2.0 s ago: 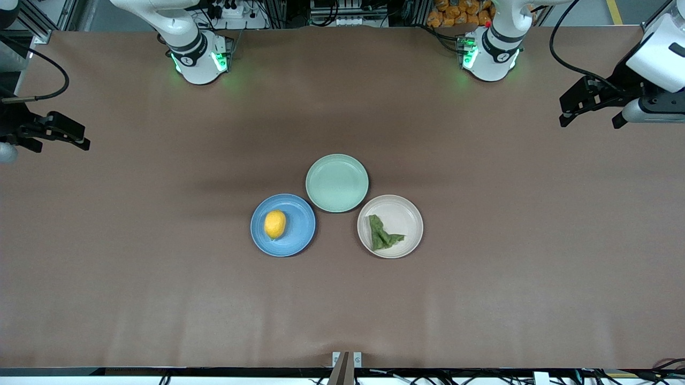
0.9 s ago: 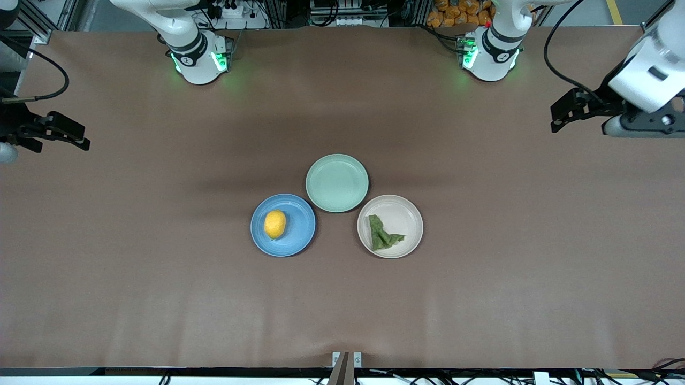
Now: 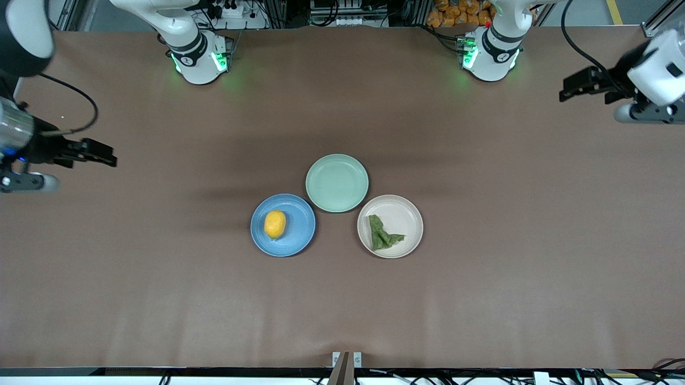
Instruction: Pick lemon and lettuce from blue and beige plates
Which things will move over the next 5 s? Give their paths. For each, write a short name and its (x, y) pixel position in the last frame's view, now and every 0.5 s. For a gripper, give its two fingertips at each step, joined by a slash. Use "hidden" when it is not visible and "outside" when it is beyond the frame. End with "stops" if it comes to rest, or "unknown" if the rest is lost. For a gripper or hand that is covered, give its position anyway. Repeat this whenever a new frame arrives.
robot's left gripper: (562, 99)/(604, 100) (527, 129)/(567, 134) (463, 176)/(499, 179) (422, 208)/(456, 209) (396, 231)/(427, 228) (381, 239)/(408, 229) (372, 245)/(395, 233) (364, 243)/(387, 231) stops
robot's right gripper: (74, 163)/(114, 162) (120, 190)/(157, 188) (161, 211)/(196, 211) (198, 226)/(230, 228) (229, 231)/(259, 235) (248, 230)/(277, 233) (259, 224)/(286, 227) (264, 222)/(291, 225) (268, 223)/(289, 225) (269, 224)/(287, 226) (264, 222)/(282, 225)

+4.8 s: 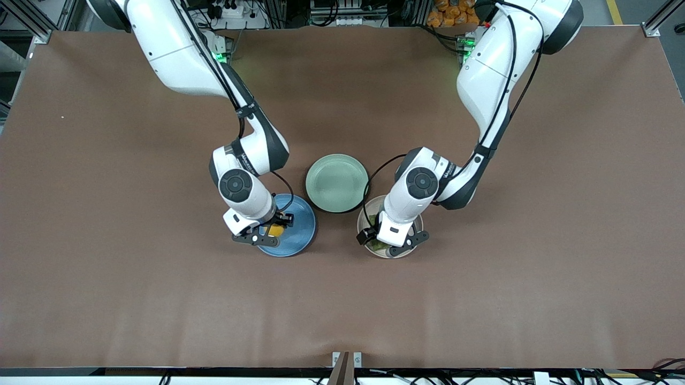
yellow lemon: (274, 224) (254, 224) (235, 224) (212, 226) (183, 230) (154, 224) (150, 212) (158, 209) (167, 212) stops
green lettuce leaf: (383, 234) (383, 234) (383, 234) (383, 234) (383, 234) (383, 234) (388, 234) (401, 236) (426, 241) (455, 244) (485, 246)
robot's left gripper: (364, 243)/(387, 231) (364, 243)/(387, 231) (364, 243)/(388, 231) (366, 244)/(390, 232) (367, 240)/(391, 228) (370, 238)/(389, 228) (382, 232)/(383, 232) (392, 234)/(393, 234) (419, 239)/(420, 239) (459, 249)/(460, 249) (494, 251)/(495, 251)
robot's right gripper: (268, 223)/(285, 225) (258, 222)/(276, 226) (236, 221)/(255, 224) (205, 222)/(225, 226) (178, 228)/(198, 231) (149, 222)/(170, 223) (141, 209)/(161, 209) (152, 207)/(171, 207) (162, 211)/(180, 212) (165, 214)/(183, 213) (159, 214)/(187, 214)

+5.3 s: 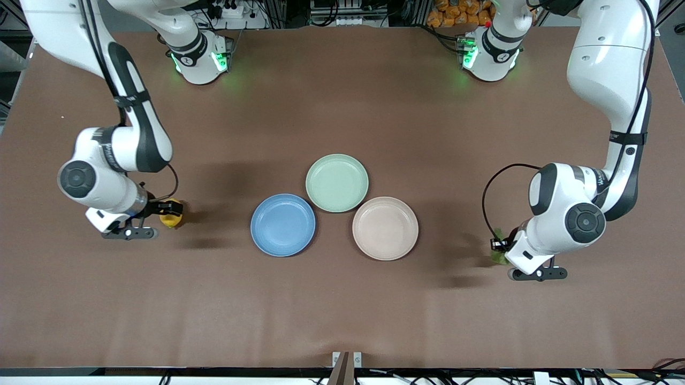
robot's left gripper: (499, 249)/(508, 248) (489, 236)/(519, 234) (498, 198)/(528, 196) (510, 190)/(543, 188) (527, 189)/(565, 188) (545, 163)/(588, 163) (558, 145)/(603, 145) (564, 141)/(610, 142) (564, 137)/(611, 139) stops
robot's right gripper: (146, 214)/(177, 213) (128, 208)/(161, 208) (110, 193)/(145, 192) (81, 175)/(120, 174) (58, 159)/(100, 158) (41, 147)/(86, 147) (37, 152)/(82, 153) (34, 155)/(79, 155) (35, 156)/(79, 157) (31, 149)/(76, 150) (22, 148)/(68, 149)

